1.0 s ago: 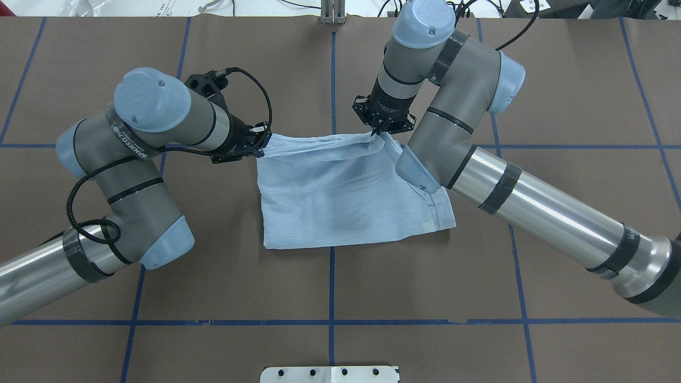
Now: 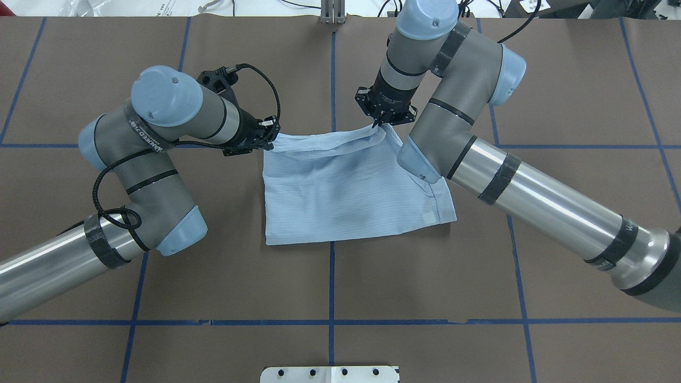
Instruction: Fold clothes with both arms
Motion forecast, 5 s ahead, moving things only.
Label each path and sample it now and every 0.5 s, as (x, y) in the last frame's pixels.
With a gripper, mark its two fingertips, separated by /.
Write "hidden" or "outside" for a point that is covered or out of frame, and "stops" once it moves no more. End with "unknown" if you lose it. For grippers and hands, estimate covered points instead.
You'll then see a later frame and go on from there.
robot's left gripper: (270, 145)/(270, 145) (266, 146)/(273, 142) (238, 142)/(272, 124) (199, 131)/(234, 116) (174, 121)/(210, 108) (169, 123)/(206, 110) (166, 122)/(202, 110) (155, 110)/(191, 97) (71, 85)/(110, 79) outside outside
robot's right gripper: (376, 127)/(376, 127) (370, 126)/(379, 129) (357, 113)/(392, 127) (344, 122)/(382, 134) (330, 155)/(367, 158) (327, 143)/(363, 140) (340, 117)/(375, 113) (351, 74)/(387, 73) (413, 33)/(453, 27) (530, 38)/(572, 26) (628, 87)/(670, 79)

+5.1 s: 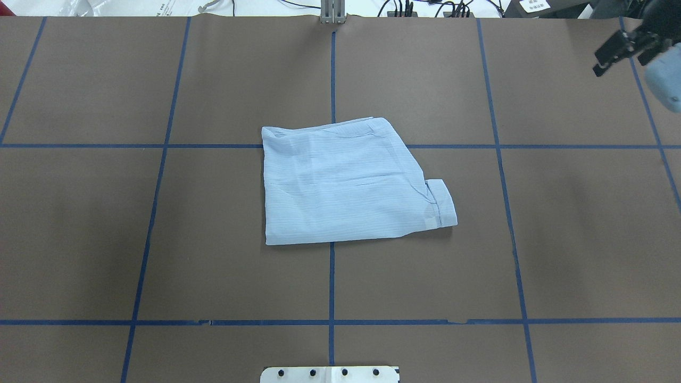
robot's right gripper: (634, 90)/(677, 83) (680, 136)/outside outside outside outside outside outside outside outside outside outside

